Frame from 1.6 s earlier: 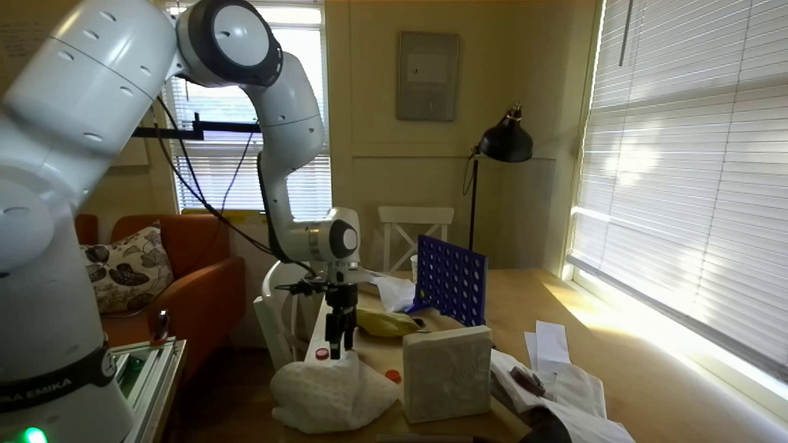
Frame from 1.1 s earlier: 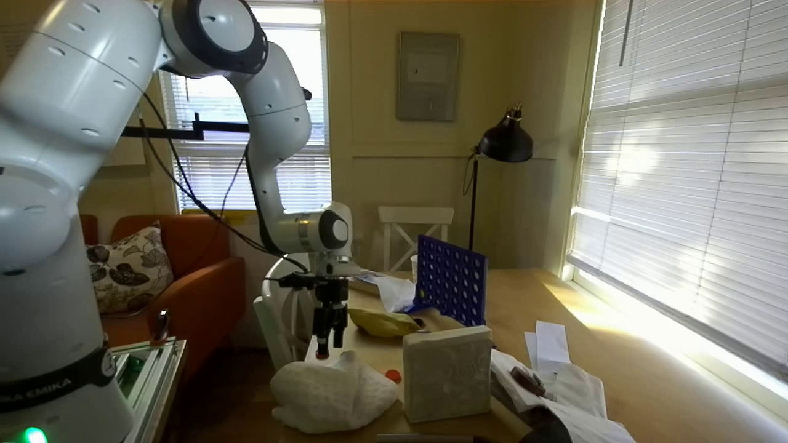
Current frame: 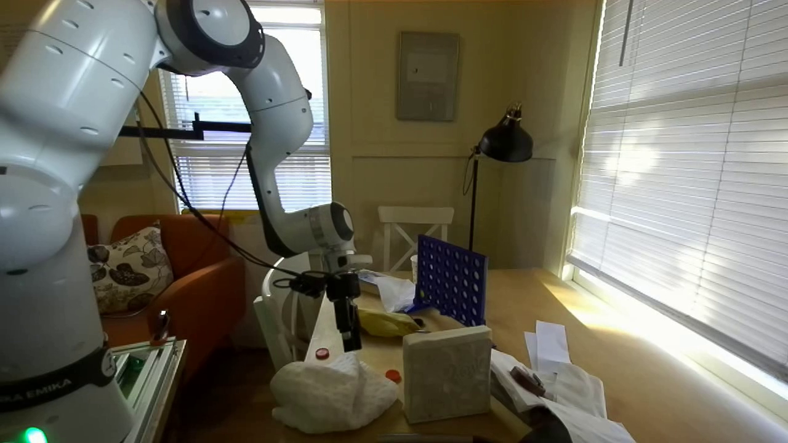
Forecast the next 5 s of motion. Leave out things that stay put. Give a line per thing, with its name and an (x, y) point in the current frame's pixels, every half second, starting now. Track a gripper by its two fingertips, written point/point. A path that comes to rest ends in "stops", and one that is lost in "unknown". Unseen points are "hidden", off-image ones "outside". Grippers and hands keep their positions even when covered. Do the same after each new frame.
white textured cloth: (332, 393) (332, 393) (332, 393) (332, 393) (332, 394) (330, 396) (331, 395) (362, 370) (383, 344) (388, 329) (382, 312)
gripper: (352, 350)/(359, 348) (350, 358)/(356, 355) (360, 344)/(364, 341) (357, 353)/(360, 350) (339, 357)/(345, 356) (333, 359)/(336, 359) (351, 347)/(351, 347) (385, 311)/(385, 311) (388, 277)/(387, 278) (382, 273)/(382, 273) (369, 256)/(368, 256)

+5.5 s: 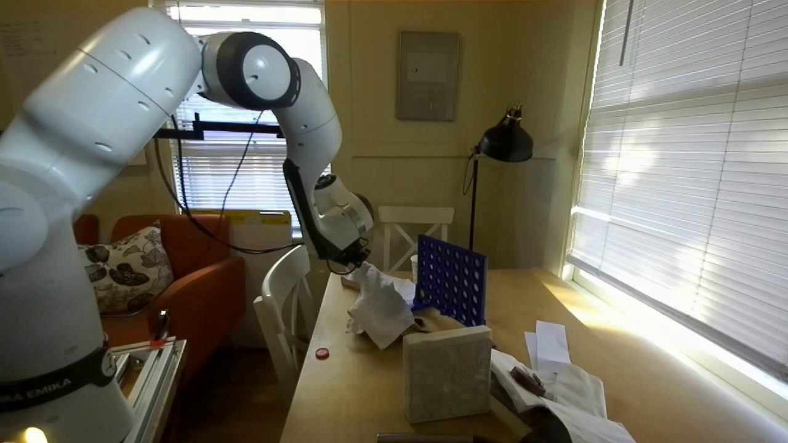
gripper: (359, 264)/(357, 264) (379, 274)/(367, 271) (379, 279)/(366, 278) (372, 298)/(364, 295) (392, 322)/(380, 307) (395, 352)/(380, 329) (401, 346)/(385, 324) (402, 333)/(384, 308) (406, 332)/(392, 302) stops

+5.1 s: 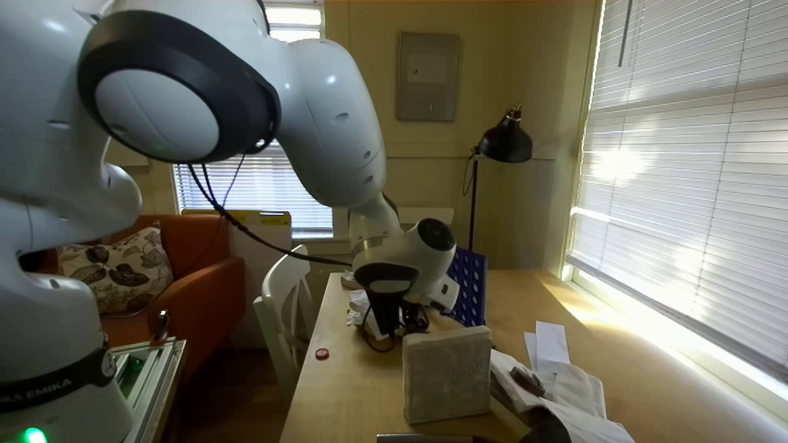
white textured cloth: (380, 314) (380, 314) (380, 314) (380, 314) (379, 314) (378, 313) (376, 311) (381, 322) (422, 349) (435, 358) (436, 359)
pack of patterned napkins: (447, 374) (447, 374) (447, 374) (447, 374) (447, 374) (447, 374) (447, 374) (447, 374) (449, 377) (465, 400) (488, 416)
gripper: (407, 334)/(394, 303) (400, 331)/(390, 300) (401, 336)/(391, 305) (400, 336)/(391, 311) (397, 332)/(394, 323) (394, 326)/(393, 323) (387, 308)/(385, 305) (407, 308)/(406, 306) (442, 326)/(440, 325) (453, 327)/(440, 319) (415, 315)/(394, 299)

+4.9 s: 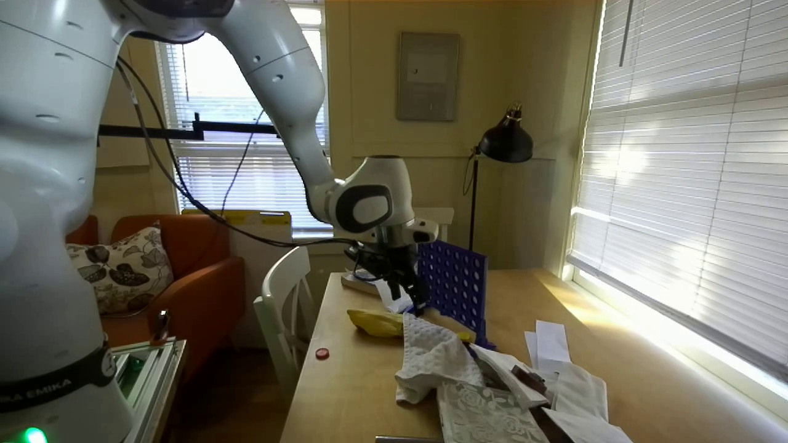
white textured cloth: (436, 359) (436, 360) (436, 361) (436, 361) (436, 361) (436, 361) (436, 361) (436, 361) (436, 362) (429, 363) (397, 353)
gripper: (421, 314)/(399, 299) (404, 336)/(382, 317) (407, 352)/(377, 336) (410, 355)/(378, 341) (413, 360)/(378, 351) (425, 351)/(390, 346) (425, 354)/(391, 349) (421, 360)/(391, 354) (412, 362)/(401, 360) (397, 359)/(396, 359) (366, 328)/(365, 327)

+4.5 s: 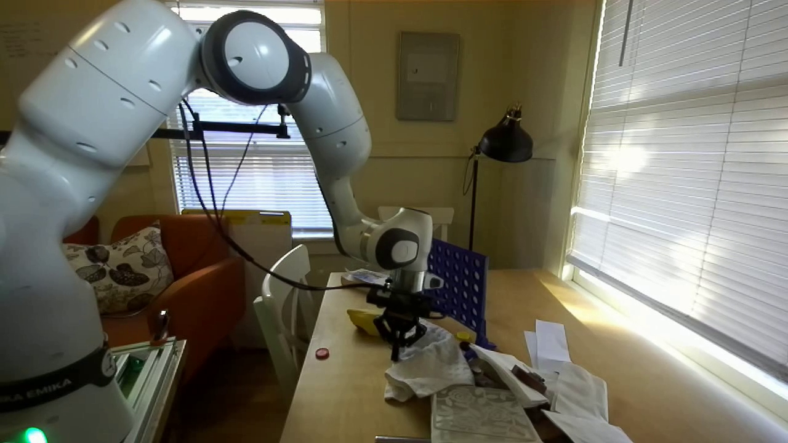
white textured cloth: (428, 363) (395, 352) (362, 341) stops
gripper: (396, 359)/(396, 359) (363, 325)/(363, 325) (351, 316)/(344, 313) (383, 329)/(360, 319) (381, 340)/(354, 323) (382, 364)/(356, 340) (385, 346)/(360, 322) (383, 350)/(364, 322) (378, 360)/(362, 329) (371, 380)/(360, 343) (372, 384)/(365, 356)

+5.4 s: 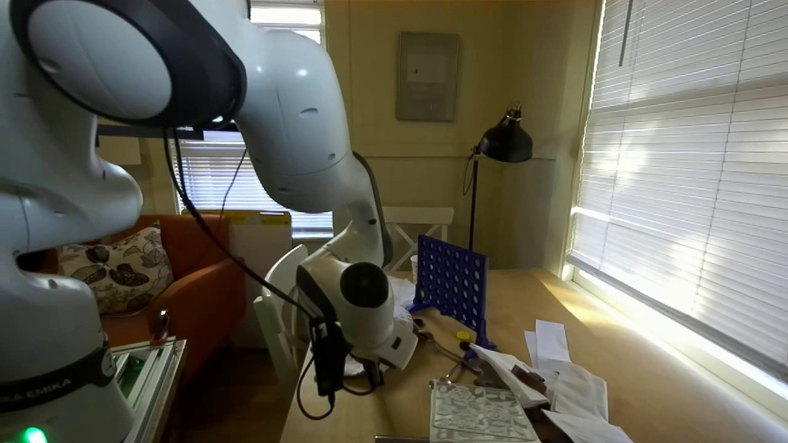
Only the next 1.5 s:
white textured cloth: (363, 343) (362, 347) (367, 360) (378, 380)
gripper: (371, 375)/(368, 364) (370, 374)/(369, 373) (390, 355)/(389, 354) (414, 367)/(402, 357)

